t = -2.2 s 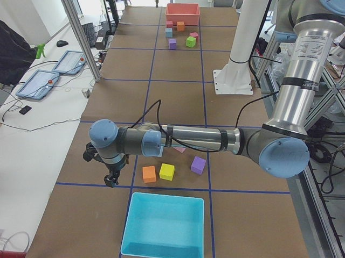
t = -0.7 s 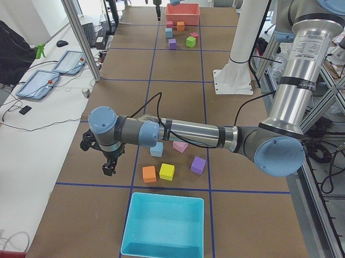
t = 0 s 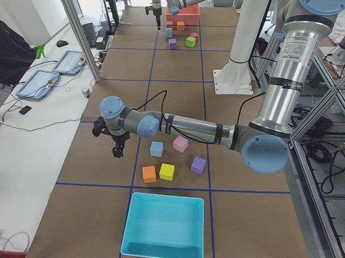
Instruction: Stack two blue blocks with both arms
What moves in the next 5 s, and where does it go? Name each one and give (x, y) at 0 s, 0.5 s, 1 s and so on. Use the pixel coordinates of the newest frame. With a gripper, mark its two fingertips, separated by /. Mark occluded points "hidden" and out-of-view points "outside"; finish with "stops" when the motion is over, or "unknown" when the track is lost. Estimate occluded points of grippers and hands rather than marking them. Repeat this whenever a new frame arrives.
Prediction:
robot's left gripper: (121, 155)/(128, 139) (127, 151)/(132, 136) (136, 151)/(140, 136) (140, 149)/(144, 134) stops
robot's right gripper: (159, 30)/(158, 25) (160, 29)/(160, 24) (165, 27)/(164, 23) (166, 30)/(166, 25) (167, 31)/(167, 26) (168, 32)/(167, 26) (169, 34)/(168, 29) (169, 35)/(169, 29) (169, 35)/(169, 30) (169, 35)/(169, 32) (166, 35)/(166, 32)

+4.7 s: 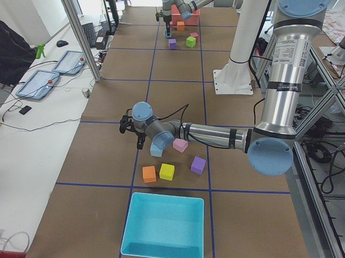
light blue block: (168, 33) (165, 34) (163, 35) (163, 37) (167, 44) (170, 51) (171, 59) (170, 67) (170, 71) (171, 75) (170, 77)
robot's left gripper: (141, 146)/(144, 132) (141, 148)/(143, 133) (145, 152)/(145, 138) (151, 152)/(151, 138) (152, 151)/(154, 138) stops
robot's right gripper: (168, 35)/(168, 32) (163, 33)/(163, 29) (160, 31)/(160, 27) (164, 39)/(164, 36) (168, 46)/(169, 42) (172, 52)/(173, 48) (171, 63)/(172, 59) (170, 70)/(171, 66) (171, 78)/(172, 73) stops

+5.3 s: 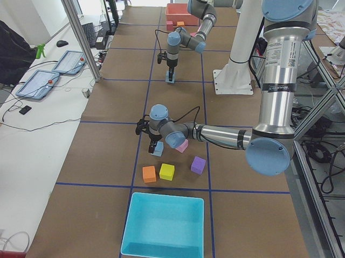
light blue block: (157, 148) (158, 148) (158, 148) (156, 138) (153, 127) (158, 108) (164, 89) (169, 74) (168, 72) stops
robot's left gripper: (152, 152)/(156, 139) (152, 152)/(156, 140) (152, 152)/(156, 142) (154, 150)/(157, 140) (150, 132)/(153, 123) (150, 97)/(151, 89) (163, 83)/(163, 76) (169, 76)/(169, 69) (167, 70)/(168, 64) stops
robot's right gripper: (170, 81)/(171, 76) (168, 79)/(170, 72) (161, 65)/(162, 58) (153, 42)/(153, 36) (149, 19)/(147, 13) (148, 2)/outside outside outside stops

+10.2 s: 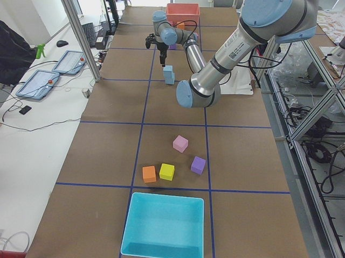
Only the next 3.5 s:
robot's left gripper: (164, 68)/(166, 59) (147, 78)/(151, 68) (128, 106)/(135, 94) (116, 140)/(125, 125) (115, 158)/(125, 141) (115, 167)/(125, 150) stops

